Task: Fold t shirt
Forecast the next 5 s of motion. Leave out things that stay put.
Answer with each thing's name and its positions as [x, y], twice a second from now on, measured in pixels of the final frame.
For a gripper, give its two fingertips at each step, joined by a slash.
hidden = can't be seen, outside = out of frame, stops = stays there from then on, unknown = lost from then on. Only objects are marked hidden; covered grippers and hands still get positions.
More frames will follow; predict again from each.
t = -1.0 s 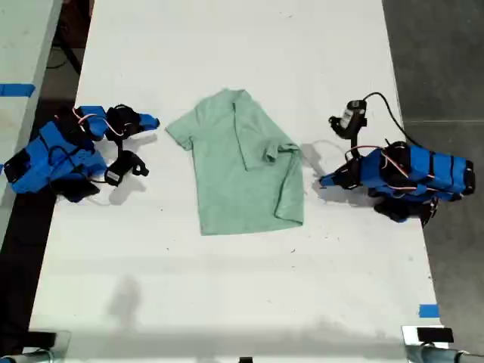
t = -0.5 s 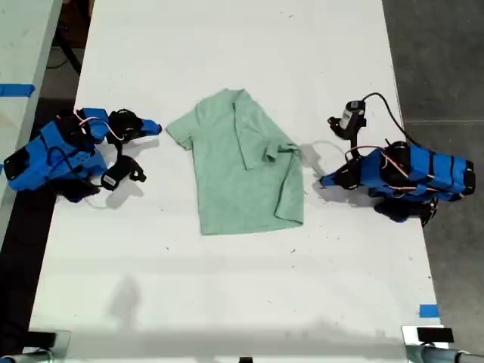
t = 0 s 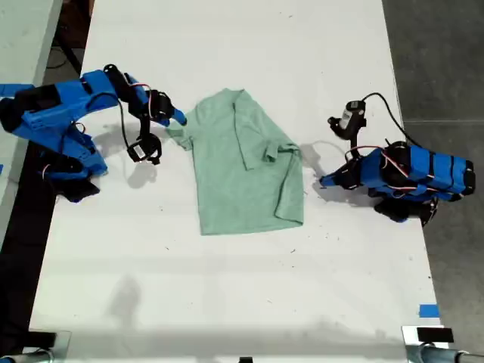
left gripper: [185, 123]/[166, 126] [178, 129]/[165, 131] [168, 132]/[165, 133] [218, 132]/[215, 132] [245, 150]/[224, 146] [186, 102]/[183, 105] [172, 129]/[169, 132] [168, 137]/[166, 140] [168, 140]/[166, 143] stops

